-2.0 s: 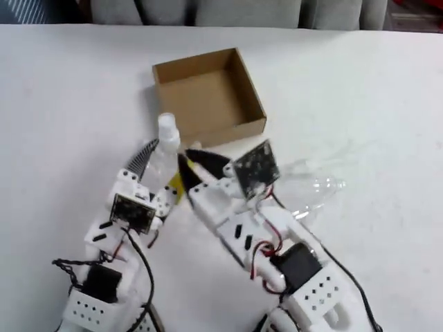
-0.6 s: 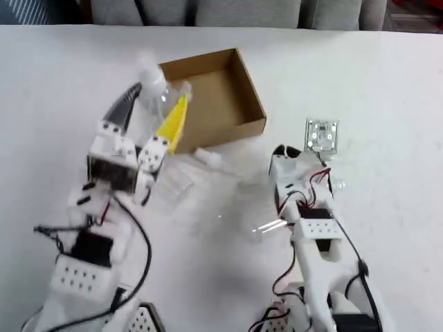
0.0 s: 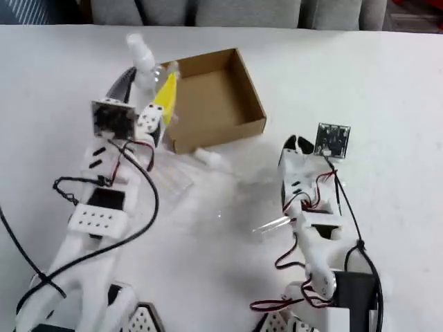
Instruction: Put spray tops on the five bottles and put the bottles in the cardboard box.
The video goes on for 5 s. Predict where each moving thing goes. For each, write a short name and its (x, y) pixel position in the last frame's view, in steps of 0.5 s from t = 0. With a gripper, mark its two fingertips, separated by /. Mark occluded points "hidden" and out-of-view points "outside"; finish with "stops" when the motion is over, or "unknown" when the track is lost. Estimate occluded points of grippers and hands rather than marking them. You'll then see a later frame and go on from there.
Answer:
clear bottle with spray top: (152, 84) (154, 68) (160, 61) (166, 57) (170, 56) (170, 59) (170, 59) (170, 60) (171, 61) stops
left gripper: (135, 66)/(174, 72) (138, 50)/(177, 53) (145, 45)/(181, 47) (154, 43)/(186, 46) (159, 44)/(189, 47) (159, 48)/(187, 50) (159, 48)/(187, 50) (159, 48)/(188, 50) (160, 48)/(188, 51) (160, 48)/(189, 51) (161, 50)/(192, 54)
right gripper: (293, 135)/(300, 136) (293, 136)/(299, 137) (290, 136)/(296, 137) (287, 136)/(293, 136) stops

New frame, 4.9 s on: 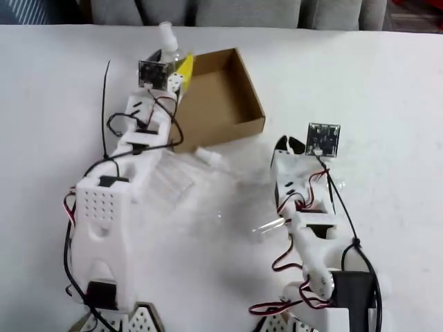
left gripper: (161, 49)/(192, 53) (158, 59)/(195, 64) (152, 61)/(191, 62) (143, 79)/(185, 81) (129, 111)/(169, 114) (110, 143)/(147, 146) (92, 175)/(125, 179) (85, 191)/(116, 195) (87, 197)/(115, 200) (88, 202)/(114, 206) (89, 203)/(113, 207)
right gripper: (284, 136)/(290, 136) (284, 136)/(290, 136) (284, 136)/(290, 136) (284, 136)/(290, 136) (284, 138)/(290, 139) (283, 143)/(290, 144) (283, 148)/(290, 148) (278, 139)/(286, 139) (271, 121)/(279, 120) (264, 103)/(271, 101) (257, 108)/(263, 107)

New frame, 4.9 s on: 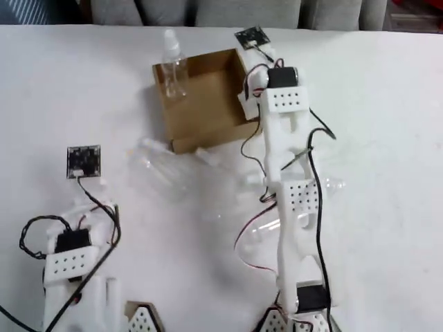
clear bottle with spray top: (174, 68) (177, 68) (177, 68) (189, 71) stops
cardboard box: (208, 100) (209, 102) (209, 102) (213, 112) stops
clear plastic bottle: (163, 176) (163, 176) (162, 176) (158, 178) (157, 178) (156, 178) stops
left gripper: (89, 203)/(113, 207) (89, 203)/(113, 207) (89, 203)/(113, 207) (89, 203)/(113, 207) (89, 203)/(113, 207) (89, 203)/(113, 207) (88, 194)/(120, 196) (110, 174)/(142, 164) (119, 169)/(152, 152) (123, 168)/(157, 146) (116, 168)/(150, 143)
right gripper: (258, 107)/(264, 105) (253, 116)/(260, 115) (251, 118)/(258, 116) (249, 137)/(256, 135) (248, 132)/(255, 131) (260, 134)/(267, 133) (261, 158)/(268, 156) (268, 169)/(275, 167) stops

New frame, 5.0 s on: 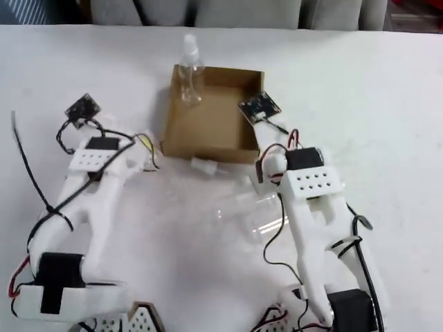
clear plastic bottle: (153, 178) (147, 181) (140, 185) (137, 186) (138, 186) (135, 187) (108, 183) (84, 184) (75, 185) stops
left gripper: (116, 168)/(150, 143) (116, 179)/(151, 160) (118, 189)/(145, 166) (118, 186)/(145, 163) (117, 190)/(146, 163) (115, 187)/(141, 169) (88, 180)/(118, 164) (63, 179)/(95, 163) (55, 180)/(87, 163) stops
right gripper: (270, 172)/(277, 169) (270, 172)/(277, 169) (270, 172)/(277, 169) (270, 172)/(277, 169) (270, 172)/(277, 169) (270, 172)/(277, 169) (267, 175)/(274, 173) (230, 183)/(237, 179) (164, 163)/(171, 157) (138, 146)/(146, 139) (141, 147)/(152, 138)

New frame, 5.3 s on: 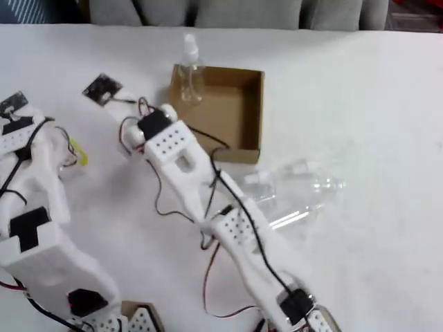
right gripper: (143, 148)/(155, 138) (144, 153)/(159, 141) (141, 155)/(155, 143) (139, 146)/(154, 134) (147, 149)/(162, 137) (146, 159)/(161, 147) (144, 167)/(159, 155) (142, 153)/(160, 144) (142, 149)/(159, 142) (143, 149)/(158, 143) (143, 149)/(156, 143)

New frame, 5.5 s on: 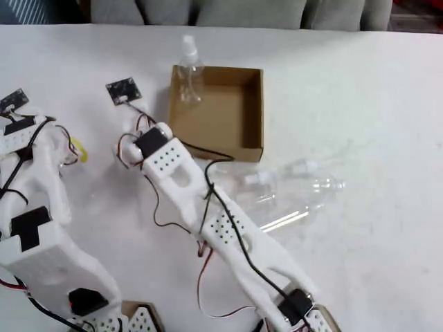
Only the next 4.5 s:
clear plastic bottle: (74, 183) (84, 170) (105, 163) (127, 161) (138, 169) (150, 177) (150, 179) (150, 180) stops
white spray top: hidden hidden hidden (263, 92) (281, 76) (299, 60) (212, 45) (164, 43) (148, 49) (147, 56)
left gripper: (55, 178)/(86, 160) (67, 166)/(101, 155) (83, 146)/(126, 142) (107, 138)/(153, 142) (123, 143)/(167, 151) (140, 149)/(181, 160) (143, 151)/(182, 163) (145, 152)/(182, 164) (146, 152)/(183, 165) (149, 154)/(188, 169)
right gripper: (143, 149)/(154, 144) (149, 137)/(160, 132) (200, 102)/(213, 97) (256, 95)/(273, 90) (269, 79)/(292, 74) (282, 63)/(311, 58) (195, 50)/(223, 37) (149, 47)/(176, 32) (133, 52)/(158, 37) (132, 59)/(156, 45)

